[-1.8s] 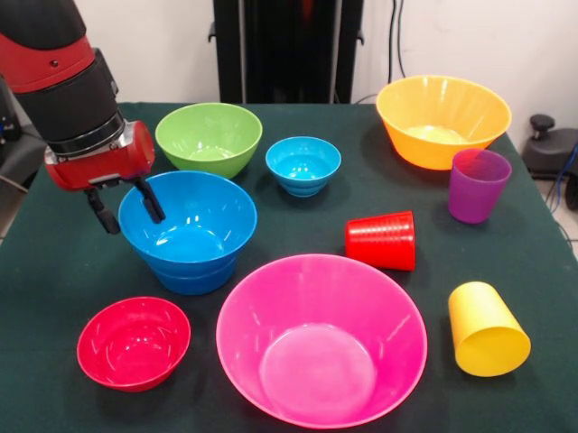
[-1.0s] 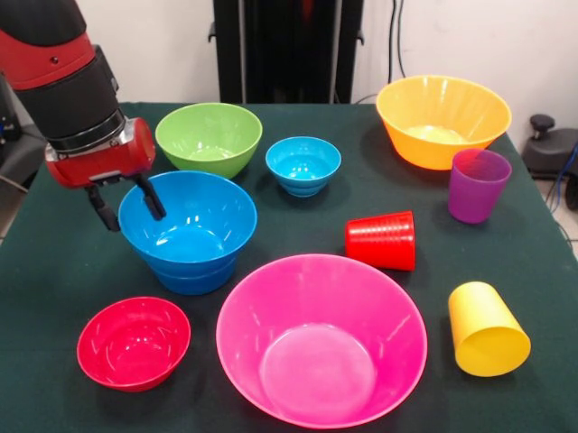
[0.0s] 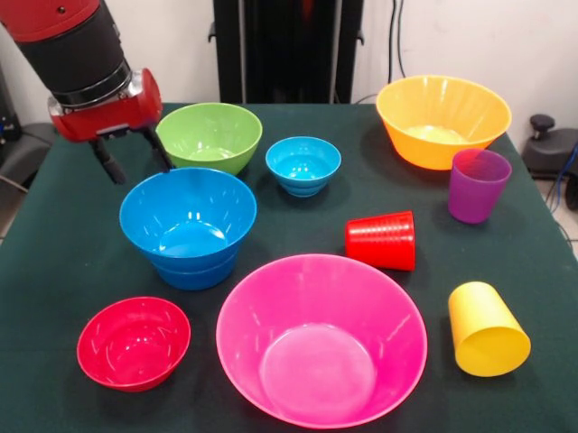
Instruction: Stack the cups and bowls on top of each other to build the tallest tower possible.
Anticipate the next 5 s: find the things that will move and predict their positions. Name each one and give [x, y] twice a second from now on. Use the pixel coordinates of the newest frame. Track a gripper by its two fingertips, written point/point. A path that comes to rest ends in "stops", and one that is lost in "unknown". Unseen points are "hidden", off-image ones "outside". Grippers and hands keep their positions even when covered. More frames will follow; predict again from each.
gripper: [167, 173]/[133, 181] [177, 168]/[144, 177] [208, 153]/[177, 164] [262, 123]/[232, 136] [296, 103]/[267, 117] [284, 121]/[253, 131] [264, 119]/[232, 123] [279, 105]/[248, 107] [282, 100]/[251, 101] [284, 97]/[253, 98] [320, 97]/[290, 100]

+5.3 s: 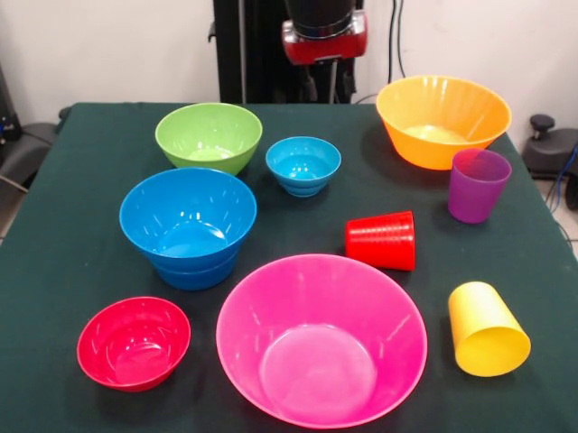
large orange bowl: [443, 121] [443, 121] [443, 121] [443, 121] [439, 120] [428, 118] [419, 116] stops
gripper: [349, 95]/[320, 99] [380, 90]/[352, 95] [402, 86]/[376, 93] [430, 92]/[405, 99] [428, 99]/[404, 106] [404, 102]/[379, 108] [390, 98]/[364, 102] [385, 95]/[359, 99] [380, 95]/[353, 98] [377, 93]/[351, 96] [381, 97]/[356, 100]

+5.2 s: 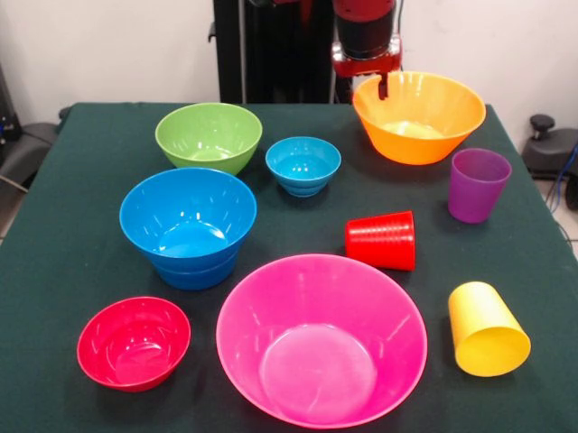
large orange bowl: [418, 116] [418, 116] [413, 112] [421, 103] [423, 103] [428, 111] [426, 110] [421, 108] [415, 97] [407, 72] [406, 69]
gripper: [382, 99]/[357, 101] [380, 102]/[356, 105] [380, 105]/[357, 107] [376, 109]/[366, 110] [377, 109]/[367, 110] [378, 110]/[373, 110] [374, 98]/[374, 98] [373, 87]/[373, 87] [370, 71]/[370, 71] [361, 44]/[361, 44] [357, 40]/[357, 40]

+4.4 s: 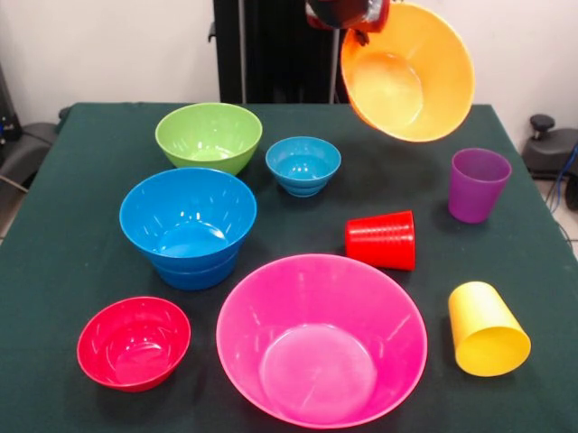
large orange bowl: [407, 72] [406, 69] [412, 67] [427, 65] [441, 76] [431, 96] [411, 107] [393, 113] [366, 119] [334, 120] [302, 106]
gripper: [362, 46]/[362, 46] [357, 39]/[357, 39] [356, 44]/[356, 44] [364, 52]/[364, 52] [374, 76]/[374, 76] [364, 105]/[364, 105] [342, 126]/[342, 126] [326, 132]/[326, 132] [298, 142]/[298, 142] [267, 146]/[267, 146] [232, 125]/[232, 125]

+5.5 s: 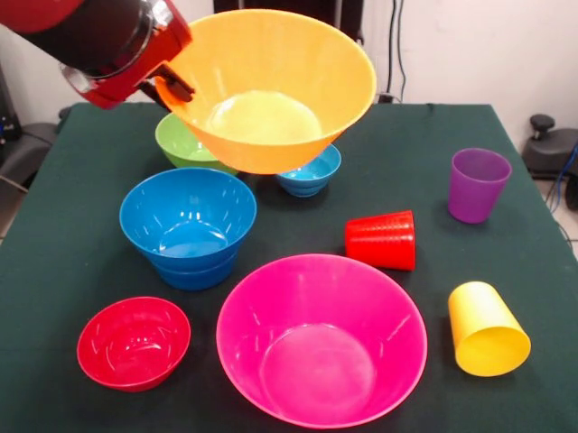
large orange bowl: [266, 88] [244, 93] [229, 99] [216, 106] [209, 127] [201, 156] [204, 167] [211, 174] [207, 194] [206, 187] [201, 177]
gripper: [189, 102]/[189, 102] [165, 109]/[165, 109] [149, 115]/[149, 115] [137, 120]/[137, 120] [134, 138]/[134, 138] [123, 163]/[123, 163] [128, 179]/[128, 179] [139, 191]/[139, 191] [135, 210]/[135, 210] [137, 213]/[137, 213] [133, 196]/[133, 196]

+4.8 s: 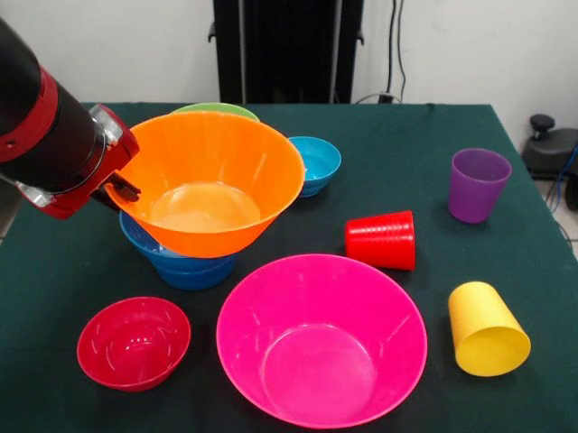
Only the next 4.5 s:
large orange bowl: [205, 182] [196, 173] [191, 170] [190, 172] [194, 181] [197, 184] [198, 184] [195, 188] stops
gripper: [136, 202]/[136, 202] [126, 190]/[126, 190] [123, 190]/[123, 190] [121, 190]/[121, 190] [129, 206]/[129, 206] [134, 210]/[134, 210] [135, 209]/[135, 209] [141, 205]/[134, 211] [140, 187]/[111, 212] [128, 178]/[97, 202]

